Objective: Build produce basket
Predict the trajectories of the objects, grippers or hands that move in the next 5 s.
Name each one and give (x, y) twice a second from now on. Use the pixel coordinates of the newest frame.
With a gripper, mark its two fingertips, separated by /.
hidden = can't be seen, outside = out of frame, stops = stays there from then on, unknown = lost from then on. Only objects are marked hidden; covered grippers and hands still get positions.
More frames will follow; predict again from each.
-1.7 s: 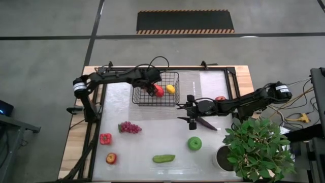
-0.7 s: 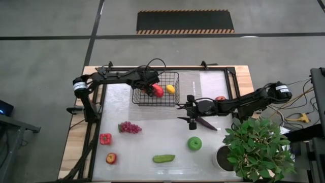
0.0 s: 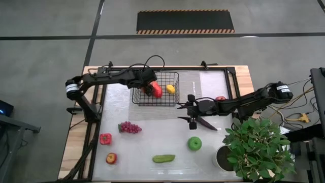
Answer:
green apple: (194, 143) (194, 143) (194, 143) (194, 143) (194, 143) (194, 143) (193, 143) (192, 142) (185, 136) (170, 120) (157, 100)
robot's left gripper: (141, 79)/(149, 87) (155, 90)/(159, 103) (161, 104)/(162, 119) (162, 104)/(163, 118) (163, 104)/(163, 118) (163, 103)/(164, 118) (164, 102)/(165, 117) (163, 99)/(165, 114) (155, 96)/(158, 110) (146, 93)/(149, 107) (140, 91)/(144, 106)
robot's right gripper: (177, 117)/(177, 109) (177, 123)/(177, 116) (188, 141)/(187, 133) (198, 145)/(197, 137) (199, 146)/(198, 136) (201, 148)/(200, 135) (198, 151)/(196, 138) (197, 150)/(196, 140) (189, 143)/(189, 133) (171, 126)/(172, 115) (156, 104)/(159, 94)

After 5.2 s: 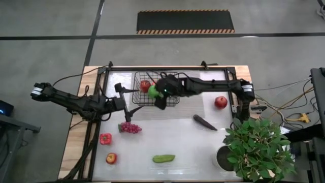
green apple: (155, 92) (163, 92) (165, 94) (166, 94) (168, 96) (169, 99) stops
robot's left gripper: (140, 91)/(144, 105) (139, 91)/(143, 105) (139, 91)/(143, 105) (139, 91)/(143, 105) (139, 91)/(143, 105) (139, 91)/(143, 105) (139, 91)/(143, 106) (143, 95)/(145, 109) (147, 101)/(148, 116) (144, 115)/(144, 128) (132, 133)/(136, 144)
robot's right gripper: (155, 96)/(160, 88) (163, 95)/(168, 88) (165, 98)/(169, 91) (165, 99)/(170, 92) (166, 100)/(171, 91) (163, 97)/(168, 88) (159, 100)/(162, 89) (158, 122)/(158, 110) (161, 129)/(159, 117) (166, 129)/(163, 117) (167, 129)/(164, 117)

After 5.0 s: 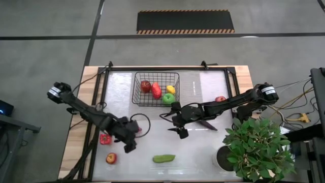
red bell pepper: (106, 139) hidden hidden (106, 139) (106, 139) (115, 142) (126, 145) (139, 122) (146, 106) (146, 101) (145, 96)
robot's left gripper: (132, 133)/(136, 144) (106, 139)/(109, 152) (103, 132)/(105, 145) (104, 131)/(105, 144) (106, 134)/(107, 145) (108, 137)/(109, 147) (126, 138)/(127, 148) (140, 120)/(141, 130) (146, 92)/(147, 101) (147, 88)/(147, 96) (146, 90)/(146, 98)
robot's right gripper: (167, 129)/(164, 117) (168, 129)/(165, 118) (168, 129)/(165, 118) (168, 129)/(165, 118) (168, 129)/(165, 118) (169, 129)/(166, 118) (168, 130)/(165, 118) (172, 128)/(168, 117) (178, 126)/(174, 114) stops

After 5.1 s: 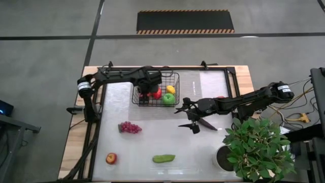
green cucumber: (164, 159) (164, 159) (164, 159) (164, 159) (164, 159) (164, 159) (164, 159) (164, 159) (164, 159) (164, 155) (164, 150)
robot's left gripper: (145, 91)/(145, 99) (145, 90)/(145, 100) (145, 89)/(145, 99) (151, 88)/(152, 94) (152, 92)/(154, 95) (161, 109)/(161, 114) (159, 113)/(159, 119) (153, 109)/(153, 115) (150, 107)/(151, 112) stops
robot's right gripper: (178, 126)/(174, 114) (178, 126)/(174, 114) (178, 126)/(175, 114) (178, 126)/(175, 114) (178, 126)/(175, 114) (178, 129)/(175, 118) (173, 135)/(170, 123) (169, 152)/(165, 141) (167, 162)/(164, 151) (167, 165)/(165, 154) (168, 160)/(167, 155)

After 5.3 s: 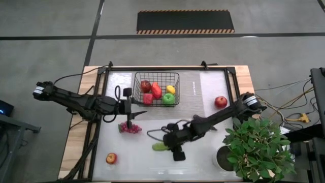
green cucumber: (164, 146) (163, 112) (162, 89) (162, 83) (164, 83) (165, 84) stops
robot's right gripper: (167, 150)/(166, 145) (166, 113)/(166, 109) (163, 92)/(164, 87) (163, 85)/(164, 80) (164, 84)/(165, 79) (165, 84)/(165, 78) (160, 85)/(160, 80) (163, 102)/(163, 100) (175, 118)/(175, 117) (185, 124)/(185, 118) (196, 126)/(199, 116)

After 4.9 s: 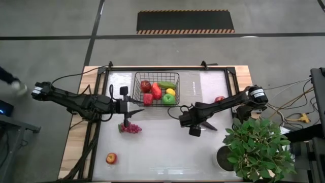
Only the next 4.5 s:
dark purple carrot: (205, 123) (205, 122) (204, 122) (196, 122) (173, 116) (164, 98) (162, 94) (160, 95) (158, 96) (158, 98)
robot's right gripper: (194, 126)/(196, 116) (201, 125)/(203, 116) (201, 123)/(202, 119) (193, 126)/(193, 123) (165, 120)/(165, 116) (156, 93)/(158, 90) (154, 93)/(156, 90) (155, 95)/(157, 91) stops

